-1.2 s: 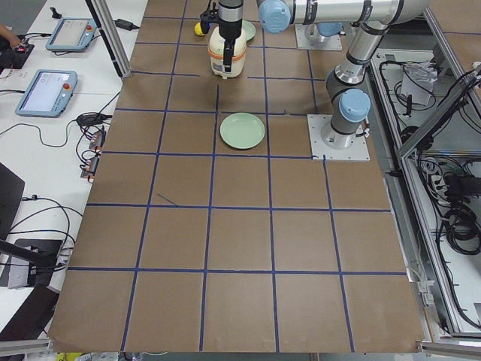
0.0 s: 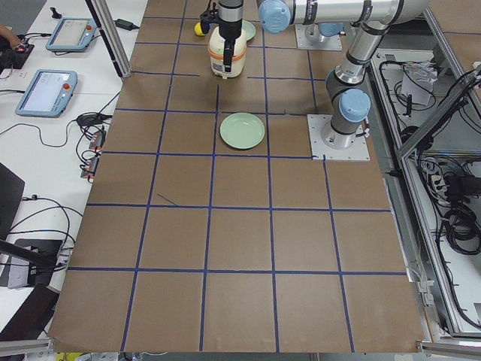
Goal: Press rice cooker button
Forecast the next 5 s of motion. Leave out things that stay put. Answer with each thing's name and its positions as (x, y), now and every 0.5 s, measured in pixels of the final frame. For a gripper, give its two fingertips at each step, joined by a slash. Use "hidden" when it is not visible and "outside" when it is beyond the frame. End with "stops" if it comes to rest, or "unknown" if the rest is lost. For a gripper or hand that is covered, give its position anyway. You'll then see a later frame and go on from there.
right gripper: (229, 26)/(229, 25) (229, 27)/(229, 26) (229, 29)/(229, 28) (229, 30)/(229, 30) (229, 32)/(229, 31) (229, 33)/(229, 32) (229, 34)/(229, 34) (229, 35)/(229, 35) (229, 35)/(229, 34) (229, 31)/(229, 31) (229, 28)/(229, 27)

